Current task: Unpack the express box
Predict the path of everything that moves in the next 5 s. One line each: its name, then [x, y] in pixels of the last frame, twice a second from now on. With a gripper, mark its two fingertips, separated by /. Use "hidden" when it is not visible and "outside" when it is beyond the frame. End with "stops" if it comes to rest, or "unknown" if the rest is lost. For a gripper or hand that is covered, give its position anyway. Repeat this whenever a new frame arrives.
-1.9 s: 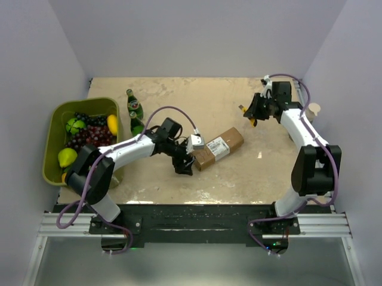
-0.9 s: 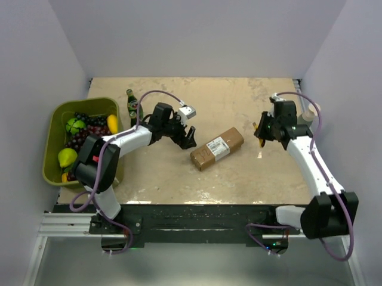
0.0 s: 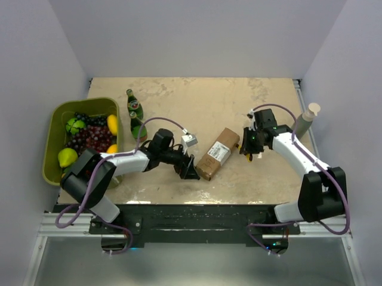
yellow utility knife: [244, 152] [238, 137] [244, 127] [242, 140] [240, 141] [239, 141] [239, 137] stops
robot's left gripper: [195, 167]/[200, 177] [191, 150]/[199, 162] [198, 134]/[211, 139] [204, 144]/[210, 146] stops
robot's right gripper: [241, 152]/[243, 153] [235, 136]/[238, 136] [241, 123]/[244, 123] [238, 140]/[240, 141] [237, 141]/[239, 142] [235, 141]/[237, 142] [235, 134]/[237, 135] stops

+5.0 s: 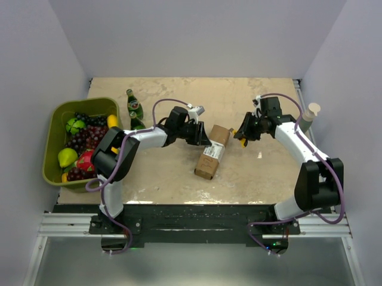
yellow utility knife: [239, 138] [239, 139] [238, 140] [237, 143] [235, 147] [232, 152] [227, 158] [224, 166] [225, 154] [235, 111] [216, 105]
robot's left gripper: [206, 144]/[210, 145] [206, 144]/[210, 145] [206, 144]/[210, 145] [206, 144]/[210, 145] [208, 143]/[212, 144] [208, 143]/[212, 144] [208, 143]/[212, 144] [208, 142]/[212, 143] [208, 140]/[212, 141] [193, 112]/[200, 122] [210, 92]/[211, 104]
robot's right gripper: [235, 137]/[238, 138] [235, 138]/[238, 139] [234, 140]/[236, 141] [232, 142]/[234, 143] [231, 148]/[233, 149] [227, 151]/[229, 152] [223, 157]/[225, 158] [219, 167]/[221, 168] [219, 165]/[221, 165] [232, 113]/[233, 112] [214, 107]/[214, 106]

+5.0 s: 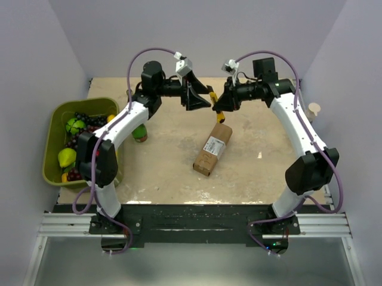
yellow utility knife: [216, 105] [215, 107] [215, 110] [215, 111] [212, 111] [211, 108] [210, 104] [218, 118] [222, 116] [223, 117] [225, 119]
robot's left gripper: [210, 92]/[211, 104] [214, 91]/[214, 99] [214, 97]/[214, 103] [213, 106]/[213, 106] [208, 101]/[208, 102] [208, 98]/[208, 98] [208, 95]/[207, 101] [197, 85]/[198, 105] [214, 103]/[212, 118] [217, 106]/[215, 115] [218, 116]/[218, 117]
robot's right gripper: [214, 107]/[214, 106] [211, 112]/[212, 110] [210, 112]/[211, 110] [212, 118]/[216, 109] [207, 116]/[216, 102] [205, 113]/[213, 103] [207, 111]/[208, 109] [219, 123]/[220, 121] [223, 121]/[224, 119] [223, 122]/[223, 120] [222, 124]/[224, 119]

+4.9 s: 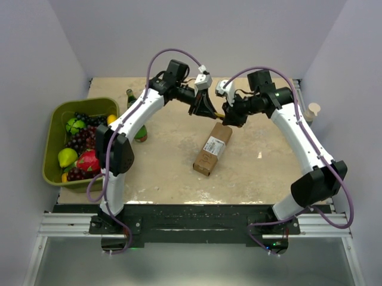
yellow utility knife: [224, 118] [226, 127] [225, 124] [224, 124] [225, 124] [224, 123] [226, 124] [229, 125] [246, 134] [253, 136] [248, 134]
robot's left gripper: [218, 116]/[218, 116] [216, 127]/[216, 127] [217, 124]/[217, 124] [217, 124]/[216, 124] [217, 124]/[217, 124] [218, 124]/[217, 124] [218, 124]/[218, 124] [219, 112]/[219, 122] [187, 134]/[195, 149] [197, 160]/[202, 172] [188, 140]/[194, 155]
robot's right gripper: [223, 123]/[224, 120] [221, 129]/[225, 117] [220, 130]/[223, 121] [218, 132]/[221, 125] [220, 128]/[224, 119] [219, 128]/[221, 122] [219, 127]/[222, 122] [224, 124]/[226, 122] [242, 136]/[244, 135] [251, 134]/[253, 134] [244, 134]/[246, 134]

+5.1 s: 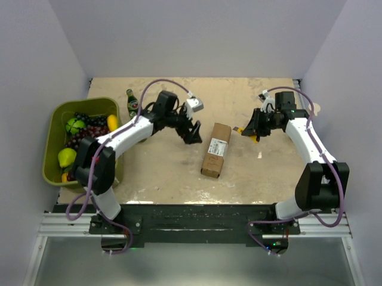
yellow utility knife: [247, 134] [245, 133] [244, 132] [242, 132] [242, 132] [242, 133] [241, 135] [240, 138] [238, 143] [237, 149] [235, 157]
robot's left gripper: [193, 128]/[202, 141] [203, 134]/[215, 139] [206, 137]/[216, 140] stops
robot's right gripper: [243, 134]/[245, 134] [243, 132]/[245, 133] [240, 131]/[242, 132] [239, 132]/[241, 133] [239, 132]/[241, 133] [238, 134]/[240, 134] [236, 135]/[238, 136] [235, 139]/[237, 140] [233, 143]/[235, 143] [232, 149]/[234, 149] [230, 158]/[232, 158]

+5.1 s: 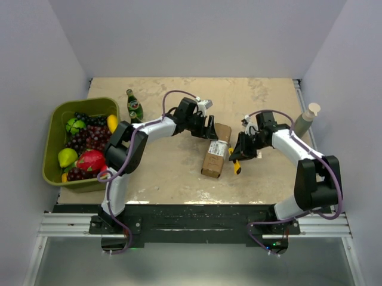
yellow utility knife: [235, 159] [232, 168] [241, 145] [240, 140] [237, 141] [236, 142] [235, 143] [234, 144] [232, 149] [230, 156] [229, 166]
robot's right gripper: [230, 160]/[231, 160] [227, 168]/[229, 169] [239, 145]/[241, 146] [236, 141]/[238, 142] [233, 141]/[235, 142] [232, 142]/[233, 143] [232, 143]/[233, 144] [231, 144]/[232, 145] [228, 149]/[229, 150] [226, 156]/[227, 158] [224, 169]/[225, 170]

